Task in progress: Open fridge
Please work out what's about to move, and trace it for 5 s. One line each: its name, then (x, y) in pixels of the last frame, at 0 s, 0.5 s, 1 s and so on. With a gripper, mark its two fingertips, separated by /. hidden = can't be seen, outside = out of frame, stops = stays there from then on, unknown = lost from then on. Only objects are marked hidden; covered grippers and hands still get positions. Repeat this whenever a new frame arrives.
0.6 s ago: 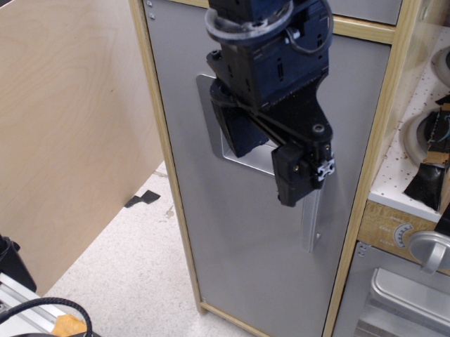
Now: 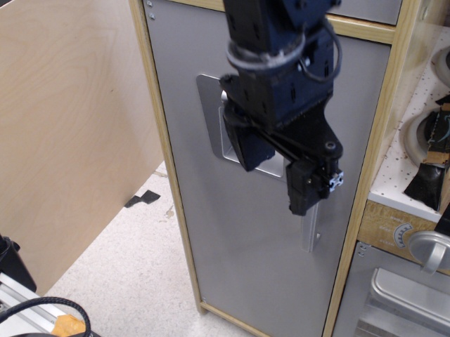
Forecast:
gray toy fridge door: (264, 167) (264, 167) (264, 167) (264, 167) (264, 167) (262, 170) (248, 183) (250, 182) (251, 180) (252, 180) (248, 182)
black robot gripper: (250, 171)/(297, 214) (262, 179)/(308, 214) (274, 188)/(319, 214) (283, 189)/(325, 206) (293, 178)/(328, 190) (296, 189)/(320, 196) (258, 222)/(286, 230) (273, 257)/(330, 278) (333, 248)/(386, 278) (372, 224)/(422, 257) (368, 210)/(418, 242)

